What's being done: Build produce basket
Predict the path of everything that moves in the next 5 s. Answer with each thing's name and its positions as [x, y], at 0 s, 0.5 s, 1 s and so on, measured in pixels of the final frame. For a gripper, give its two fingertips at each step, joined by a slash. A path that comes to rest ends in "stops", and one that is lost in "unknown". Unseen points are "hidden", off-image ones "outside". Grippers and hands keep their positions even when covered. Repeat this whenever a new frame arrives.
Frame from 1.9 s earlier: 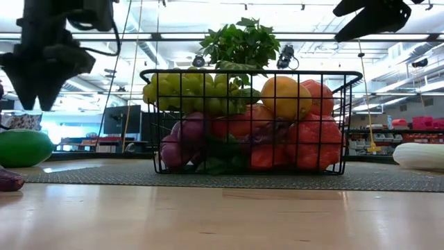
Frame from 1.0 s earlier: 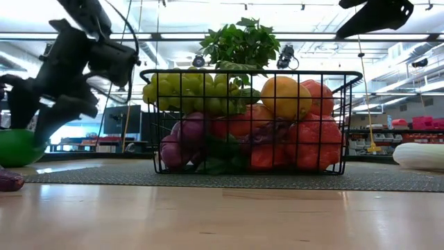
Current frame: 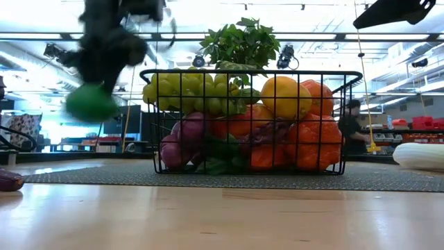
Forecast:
smooth green oval vegetable: [92, 103] [176, 65] [192, 102] [192, 113] stops
long red chili pepper: hidden hidden hidden hidden hidden hidden hidden [29, 138] [124, 56] [199, 41] hidden
robot's left gripper: [95, 101]/[108, 98] [187, 44]/[195, 33] [197, 65]/[204, 60] [171, 67]/[174, 56] [84, 36]/[63, 6] outside outside [9, 158]/outside [144, 50]/[132, 38] [223, 41]/[224, 35] [225, 54]/[228, 44]
robot's right gripper: outside/[356, 27] outside/[354, 25] [357, 3]/[353, 39] [348, 17]/[345, 46] [343, 18]/[341, 44] outside/[340, 37] [350, 31]/[347, 68] [352, 25]/[346, 65] [357, 24]/[348, 64] [358, 29]/[343, 62] [326, 53]/[321, 69]

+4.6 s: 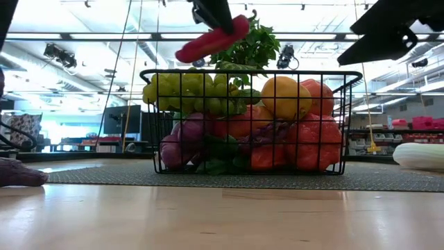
dark purple eggplant: [10, 174] [10, 174] [10, 174] [10, 174] [10, 172] [14, 162] [59, 63] [179, 29] hidden hidden hidden
robot's left gripper: [228, 39]/[229, 33] [215, 56]/[219, 44] [127, 61]/[115, 42] [25, 111]/outside outside outside [57, 74]/[51, 65] [202, 22]/[201, 14] [236, 50]/[235, 44] [220, 51]/[222, 35] [210, 20]/[208, 5]
robot's right gripper: [354, 33]/[340, 63] [323, 58]/[320, 71] [314, 62]/[312, 71] [319, 36]/[314, 56] [310, 39]/[310, 59] [296, 51]/[301, 65] [297, 43]/[301, 60] outside/[305, 29] outside/[312, 18] [309, 9]/[313, 32] [339, 10]/[332, 44]

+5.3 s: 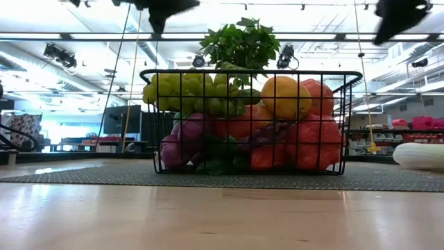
robot's left gripper: [199, 3]/outside outside outside outside outside outside outside outside outside outside outside
robot's right gripper: [401, 5]/[373, 44] outside outside outside outside outside [318, 35]/[327, 50] [271, 58]/[284, 69] [294, 65]/[302, 83] [394, 26]/[390, 63] outside

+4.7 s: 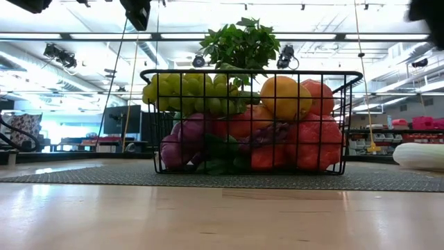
dark green cucumber: hidden hidden hidden hidden hidden hidden [398, 24] [280, 31] [264, 67] [263, 74] [263, 81]
robot's left gripper: outside outside outside [171, 4]/outside [152, 3]/outside [155, 21]/outside [152, 32]/[142, 12] [165, 38]/[160, 17] [150, 25]/outside [150, 34]/[144, 11] [161, 43]/[158, 23]
robot's right gripper: outside/[442, 49] outside outside outside outside outside [404, 29]/[385, 34] [276, 40]/[273, 41] [257, 54]/[256, 57] [295, 30]/[299, 41] [370, 40]/[368, 47]

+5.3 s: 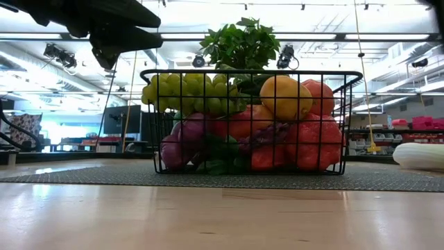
robot's left gripper: [161, 42]/[158, 23] [151, 36]/[145, 13] [144, 30]/[136, 5] [138, 21]/outside [131, 14]/outside [131, 14]/outside [131, 14]/outside [131, 14]/outside [131, 14]/outside [131, 16]/outside [134, 49]/[125, 22]

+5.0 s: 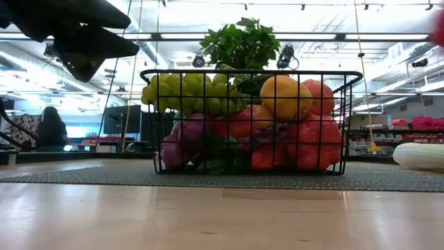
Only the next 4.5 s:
red bell pepper: [442, 28] [359, 20] [277, 13] [252, 23] [227, 33] [203, 42] [211, 56] [219, 68] [223, 73] [227, 77]
robot's left gripper: [134, 49]/[125, 22] [119, 43]/[105, 12] [117, 39]/[109, 15] [163, 51]/[168, 43] [163, 39]/[169, 37] [168, 28]/[175, 32] [186, 41]/[189, 38] [211, 2]/outside [208, 34]/[205, 22] [224, 67]/[223, 58]
robot's right gripper: outside outside outside/[290, 4] [227, 38]/[245, 34] [202, 41]/[219, 44] [193, 29]/[212, 39] [209, 48]/[222, 50] [211, 65]/[225, 64] [207, 64]/[222, 66] [206, 64]/[222, 67]

